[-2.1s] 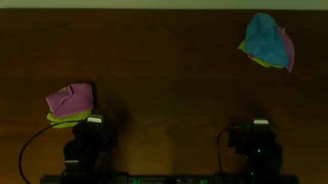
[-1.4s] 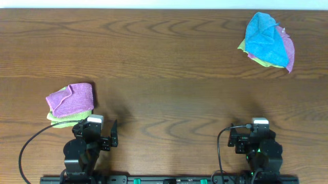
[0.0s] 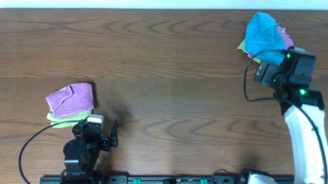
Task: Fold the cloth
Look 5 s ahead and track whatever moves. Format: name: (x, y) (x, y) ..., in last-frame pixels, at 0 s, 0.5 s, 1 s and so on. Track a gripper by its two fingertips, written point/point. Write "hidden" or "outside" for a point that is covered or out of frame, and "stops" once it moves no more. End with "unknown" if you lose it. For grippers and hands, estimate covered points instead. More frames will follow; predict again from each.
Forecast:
blue cloth: (265, 41) (265, 41) (265, 41) (265, 41) (265, 41) (265, 41) (264, 41) (264, 40) (248, 49) (208, 75) (193, 82)
robot's right gripper: (262, 66)/(290, 75) (273, 39)/(297, 51) (276, 37)/(300, 49) (269, 33)/(289, 45) (260, 37)/(276, 48) (261, 41)/(271, 48) (264, 47)/(264, 47) (274, 40)/(274, 40) (230, 56)/(230, 56) (188, 71)/(188, 71) (159, 85)/(166, 82)

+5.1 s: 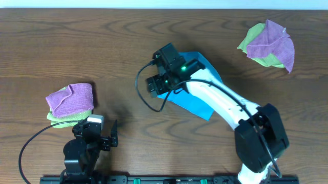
robot's left gripper: (91, 118)/(116, 121) (91, 118)/(116, 121) (91, 117)/(116, 120) (97, 123)/(121, 123) (114, 107)/(134, 101) (132, 102)/(148, 91) (137, 87)/(154, 79) (149, 78)/(167, 71) (156, 80)/(174, 73) (163, 88)/(182, 85) (157, 94)/(177, 93)
robot's right gripper: (147, 90)/(167, 82) (145, 92)/(168, 87) (185, 83)/(208, 87) (208, 101)/(230, 108) (202, 120)/(220, 127) (200, 111)/(215, 120) (202, 110)/(216, 121) (196, 104)/(208, 114) (199, 110)/(204, 114) (201, 112)/(203, 114) (201, 113)/(203, 114)

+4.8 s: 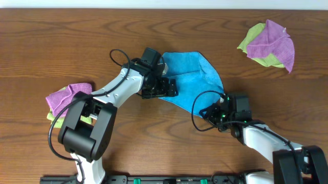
blue cloth: (191, 83) (191, 83) (191, 83) (191, 84) (187, 89) (183, 96) (178, 103) (174, 108) stops
robot's left gripper: (158, 95)/(178, 94) (158, 90)/(176, 90) (162, 89)/(171, 89) (165, 91)/(166, 91) (153, 99)/(153, 99) (149, 112)/(150, 112) (147, 121)/(148, 120) (138, 126)/(142, 126) (135, 122)/(141, 122) (132, 114)/(142, 114) (131, 106)/(141, 105)
robot's right gripper: (201, 113)/(203, 114) (201, 113)/(203, 114) (201, 113)/(203, 114) (201, 114)/(202, 115) (202, 122)/(202, 122) (205, 130)/(205, 130) (207, 135)/(207, 135) (209, 134)/(217, 139) (205, 124)/(221, 131) (204, 106)/(222, 106) (188, 99)/(208, 91)

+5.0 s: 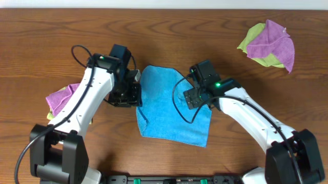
blue cloth: (173, 108) (173, 108) (173, 108) (173, 108) (173, 108) (173, 107) (174, 105) (175, 102) stops
robot's left gripper: (131, 106)/(141, 105) (130, 106)/(140, 105) (130, 106)/(140, 106) (130, 106)/(140, 106) (130, 106)/(140, 106) (130, 106)/(140, 106) (130, 108)/(139, 107) (129, 110)/(138, 110) (129, 112)/(138, 111) (129, 113)/(137, 112) (128, 110)/(146, 109)
robot's right gripper: (188, 99)/(208, 91) (180, 100)/(196, 90) (175, 101)/(190, 91) (176, 102)/(188, 94) (181, 99)/(183, 98) (185, 87)/(185, 87) (200, 77)/(200, 77) (204, 68)/(204, 68) (204, 65)/(209, 63) (212, 61)/(221, 58) (205, 80)/(217, 75)

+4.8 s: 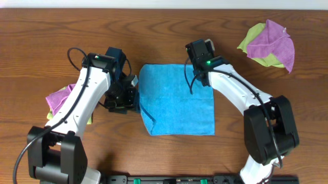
robot's left gripper: (126, 113)/(140, 112) (136, 111)/(156, 112) (147, 112)/(166, 116) (142, 124)/(160, 121) (139, 130)/(157, 128) (145, 126)/(157, 124) (149, 128)/(149, 128) (141, 135)/(141, 135) (125, 139)/(142, 137) (125, 139)/(143, 137) (129, 140)/(148, 132)
robot's right gripper: (213, 69)/(223, 65) (199, 85)/(214, 82) (200, 90)/(215, 89) (201, 92)/(215, 91) (200, 93)/(213, 92) (200, 92)/(213, 92) (200, 92)/(213, 92) (200, 93)/(213, 92) (204, 98)/(220, 97) (236, 119)/(254, 125) (222, 140)/(237, 146)

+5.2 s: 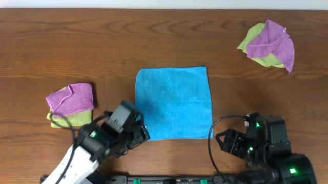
robot's left gripper: (129, 144)/(147, 133) (130, 150)/(147, 134) (129, 146)/(146, 129) (135, 140)/(151, 124) (136, 138)/(153, 122) (138, 136)/(153, 121) (139, 137)/(153, 123) (142, 134)/(152, 124) (144, 133)/(151, 126) (147, 130)/(148, 129) (148, 131)/(149, 130)
robot's right gripper: (217, 136)/(231, 142) (217, 133)/(227, 143) (213, 128)/(223, 139) (213, 125)/(222, 136) (211, 122)/(218, 132) (210, 125)/(216, 135) (208, 126)/(214, 136) (208, 127)/(214, 136) (207, 128)/(212, 136) (209, 135)/(209, 135) (209, 135)/(209, 135)

